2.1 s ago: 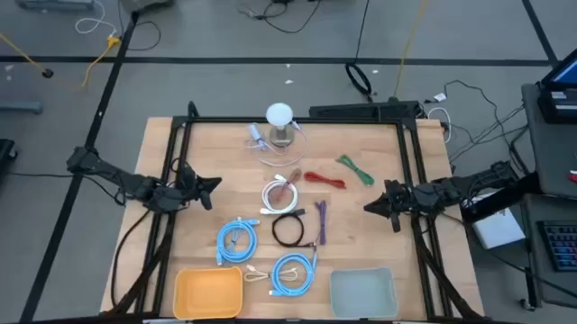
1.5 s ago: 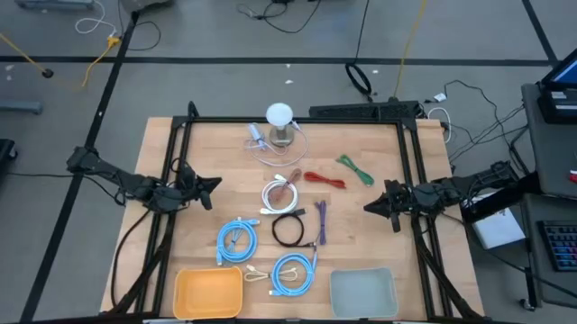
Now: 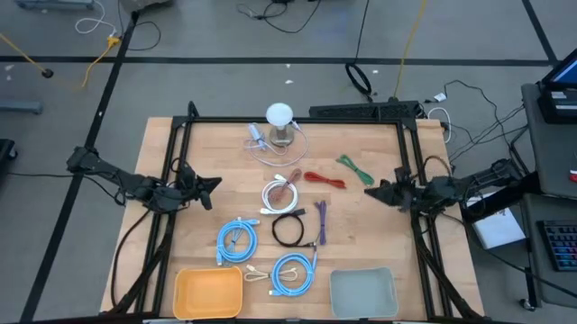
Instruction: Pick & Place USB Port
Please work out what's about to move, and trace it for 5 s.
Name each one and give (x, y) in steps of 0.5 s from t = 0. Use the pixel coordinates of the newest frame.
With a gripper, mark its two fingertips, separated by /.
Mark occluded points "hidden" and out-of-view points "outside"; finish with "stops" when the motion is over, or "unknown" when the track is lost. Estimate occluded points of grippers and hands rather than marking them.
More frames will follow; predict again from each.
robot's left gripper: (222, 179)/(222, 180) (222, 179)/(222, 180) (200, 142)/(200, 142) (155, 117)/(154, 117) (222, 160)/(222, 161) (240, 163)/(240, 163) (224, 156)/(225, 158) (236, 170)/(237, 172) (237, 172)/(238, 174) (237, 180)/(237, 182) (236, 180)/(237, 182)
robot's right gripper: (365, 188)/(365, 188) (375, 159)/(375, 159) (385, 148)/(385, 148) (385, 148)/(385, 148) (376, 155)/(376, 155) (359, 156)/(361, 153) (357, 175)/(365, 163) (361, 164)/(369, 156) (360, 168)/(367, 159) (354, 174)/(360, 166) (362, 181)/(366, 178)

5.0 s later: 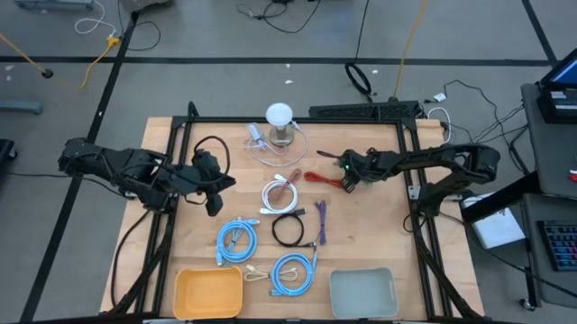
green bundled cable: (355, 170) (362, 183) (365, 215) (364, 273) (364, 295) (359, 297) stops
robot's left gripper: (236, 180)/(237, 182) (236, 179)/(237, 182) (236, 172)/(237, 174) (237, 166)/(238, 168) (253, 183)/(254, 185) (252, 190)/(253, 192) (252, 183)/(253, 185) (236, 175)/(237, 176) (271, 190)/(273, 192) (233, 199)/(241, 209) (217, 221)/(222, 229)
robot's right gripper: (362, 181)/(366, 178) (360, 184)/(360, 184) (363, 219)/(363, 219) (360, 280)/(360, 280) (368, 297)/(368, 297) (358, 301)/(358, 294) (333, 256)/(335, 249) (323, 183)/(325, 177) (327, 176)/(330, 171) (328, 170)/(331, 165) (326, 178)/(329, 173)

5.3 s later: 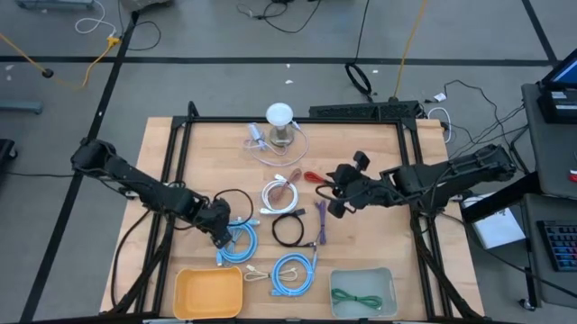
blue coiled cable: (237, 241) (237, 241) (237, 241) (239, 243) (240, 245) (239, 245) (231, 244) (215, 233) (206, 252) (215, 281) (214, 285)
robot's left gripper: (220, 229)/(226, 236) (226, 222)/(230, 228) (228, 224)/(229, 225) (222, 229)/(227, 235) (224, 227)/(234, 237) (227, 236)/(233, 243) (222, 232)/(223, 233) (213, 214)/(214, 215) (199, 228)/(199, 231) (205, 260)/(206, 262) (199, 267)/(200, 269)
robot's right gripper: (323, 180)/(326, 175) (322, 180)/(325, 175) (320, 180)/(323, 175) (320, 180)/(323, 175) (320, 179)/(323, 174) (320, 179)/(323, 174) (319, 178)/(321, 173) (317, 175)/(320, 171) (301, 199)/(303, 194) (288, 226)/(288, 221) (307, 224)/(307, 218)

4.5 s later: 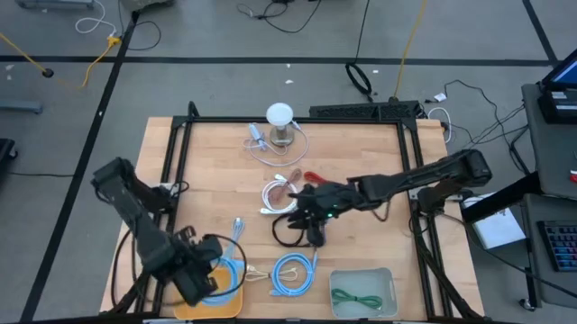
blue coiled cable: (215, 281) (214, 285) (205, 284) (211, 290) (210, 291) (211, 293) stops
robot's left gripper: (205, 260)/(206, 262) (199, 267)/(200, 269) (190, 267)/(191, 269) (195, 271)/(197, 273) (194, 272)/(195, 274) (197, 278)/(198, 280) (200, 279)/(201, 282) (199, 270)/(204, 280) (220, 274)/(220, 274) (225, 276)/(225, 276) (224, 277)/(224, 277)
robot's right gripper: (288, 226)/(288, 221) (307, 224)/(307, 218) (308, 226)/(308, 220) (308, 225)/(308, 219) (308, 223)/(309, 217) stops

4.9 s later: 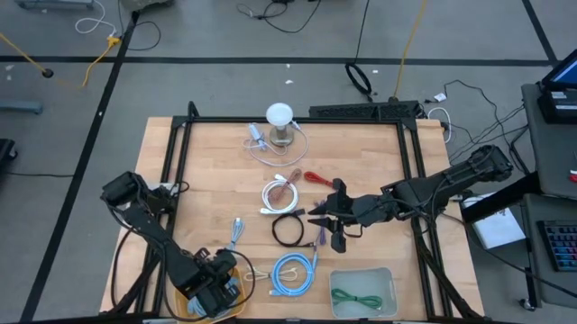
thin light blue bundled cable: (232, 243) (232, 243) (232, 243) (232, 243) (232, 243) (237, 240) (252, 224) (273, 220) (286, 219) stops
robot's left gripper: (224, 276)/(224, 276) (225, 272)/(225, 272) (223, 232)/(228, 235) (216, 231)/(229, 239) (228, 238)/(237, 243) (227, 244)/(237, 249) (244, 237)/(244, 238) (271, 209)/(271, 209) (297, 230)/(297, 230) (280, 210)/(280, 210) (284, 224)/(284, 224)
robot's right gripper: (308, 220)/(308, 214) (308, 220)/(308, 214) (308, 220)/(308, 214) (311, 223)/(311, 217) (312, 224)/(312, 218) (313, 228)/(314, 222) (313, 229)/(313, 223) (298, 217)/(297, 213) (292, 218)/(290, 213) (295, 226)/(291, 220) (292, 220)/(289, 214)

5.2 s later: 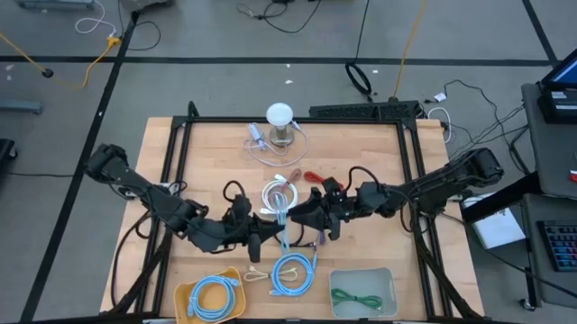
thin light blue bundled cable: (282, 222) (296, 224) (298, 226) (336, 231) (373, 257) (365, 293) (360, 296) stops
robot's left gripper: (285, 226)/(285, 226) (297, 227)/(297, 227) (299, 231)/(300, 232) (256, 225)/(260, 231) (252, 215)/(257, 221) (248, 222)/(253, 228) (243, 230)/(247, 237) (240, 234)/(245, 241) (240, 234)/(245, 241) (243, 221)/(248, 227) (249, 200)/(255, 206)
robot's right gripper: (291, 218)/(288, 212) (291, 216)/(288, 210) (289, 215)/(289, 215) (331, 227)/(331, 227) (371, 262)/(371, 262) (353, 306)/(353, 306) (354, 287)/(354, 287) (356, 286)/(356, 286) (354, 291)/(354, 283) (322, 216)/(328, 208) (325, 185)/(328, 177)

